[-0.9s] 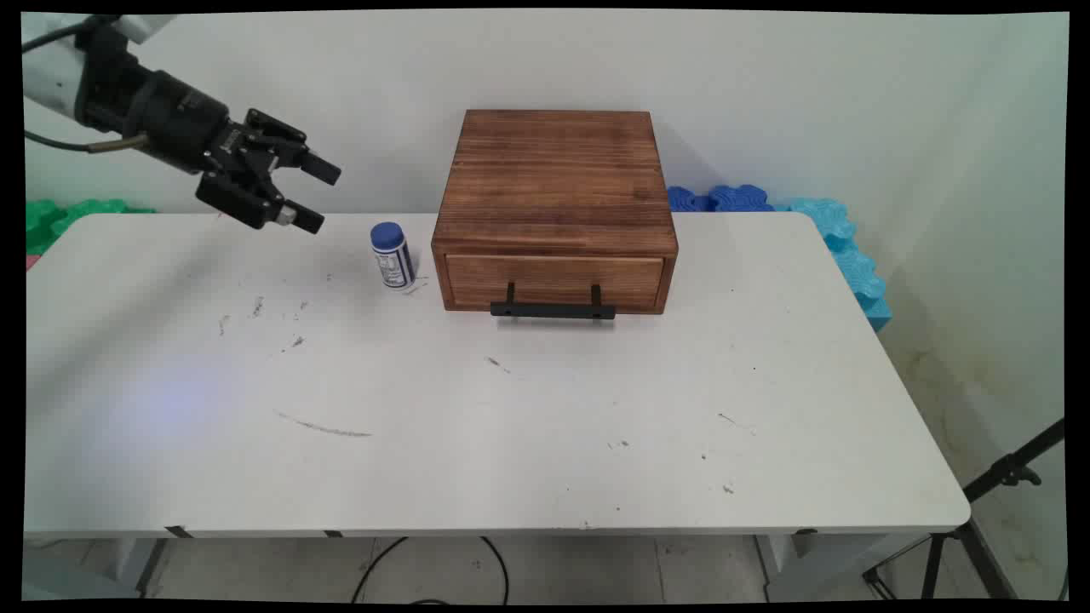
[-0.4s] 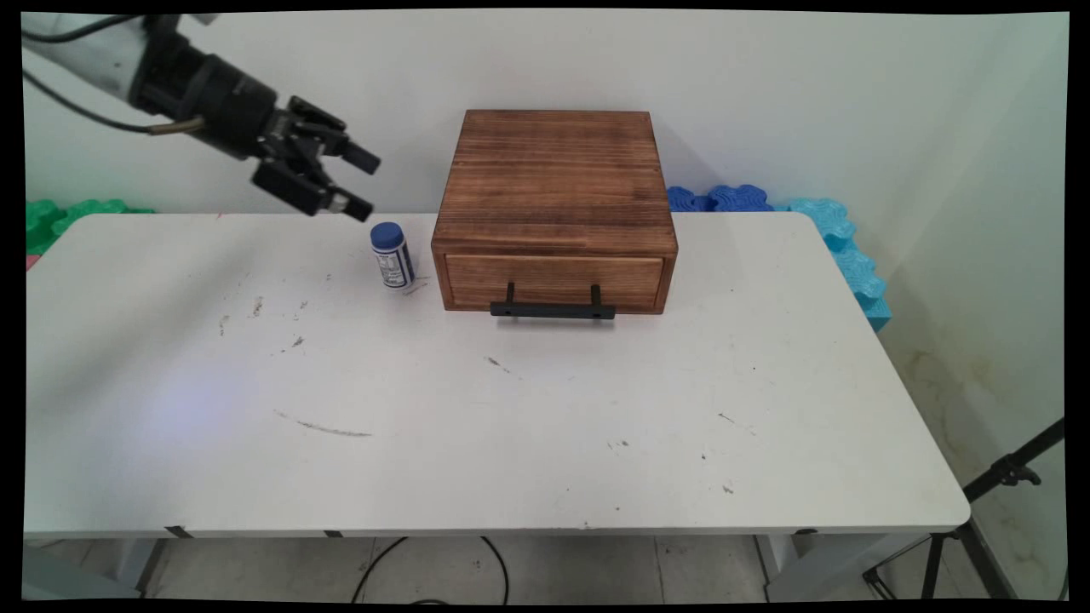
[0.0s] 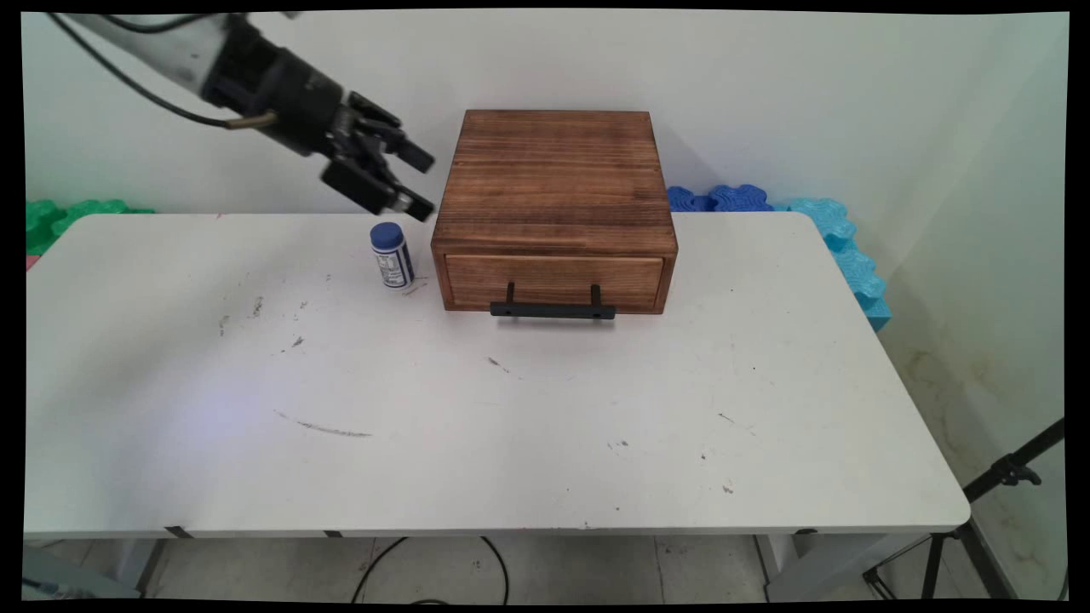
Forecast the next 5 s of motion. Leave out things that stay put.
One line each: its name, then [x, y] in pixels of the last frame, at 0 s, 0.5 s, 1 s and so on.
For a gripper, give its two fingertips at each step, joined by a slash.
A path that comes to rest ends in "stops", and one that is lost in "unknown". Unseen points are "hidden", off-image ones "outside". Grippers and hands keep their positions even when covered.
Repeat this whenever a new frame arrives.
black robot gripper: [427, 211]/[431, 163] [489, 240]/[487, 187] [513, 259]/[513, 204] [516, 290]/[520, 233] [516, 318]/[523, 262] [533, 336]/[537, 279] [547, 346]/[550, 290] [554, 352]/[557, 297] [558, 358]/[559, 302] [559, 364]/[559, 308] [556, 376]/[556, 317]

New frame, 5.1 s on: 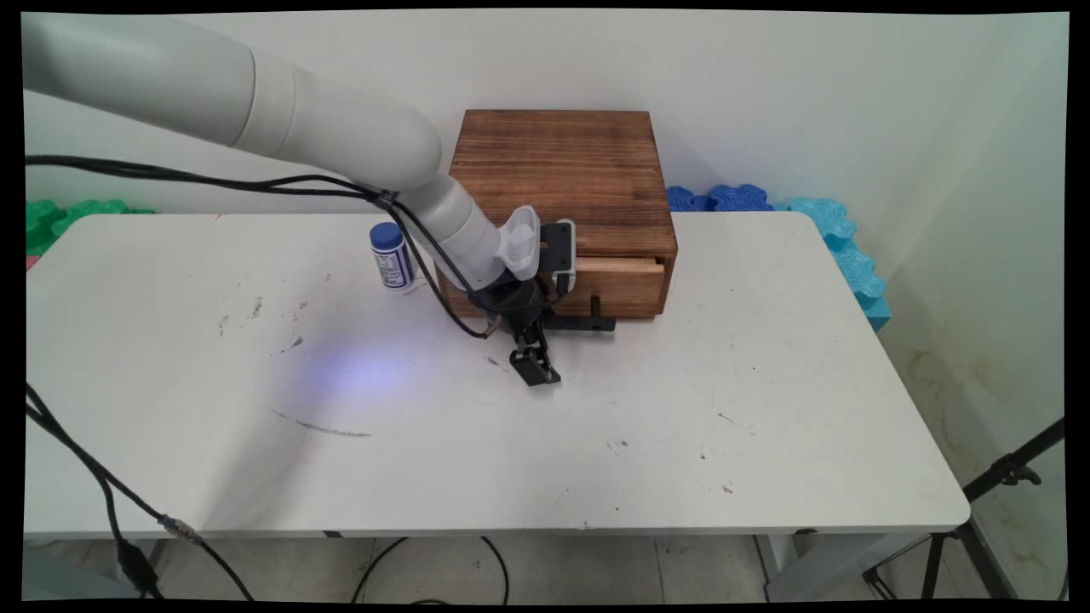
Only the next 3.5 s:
wooden drawer with black handle: [554, 291] [554, 301] [554, 308] [555, 316] [555, 324] [556, 334] [556, 345] [557, 352]
small blue box: hidden hidden hidden hidden [572, 283] [572, 299] [572, 316] [572, 327]
black robot gripper: [555, 378]/[555, 318] [546, 397]/[547, 336] [545, 417]/[546, 353] [545, 437]/[544, 370] [545, 456]/[543, 387] [541, 484]/[538, 411] [536, 513]/[533, 436] [533, 531]/[530, 453]

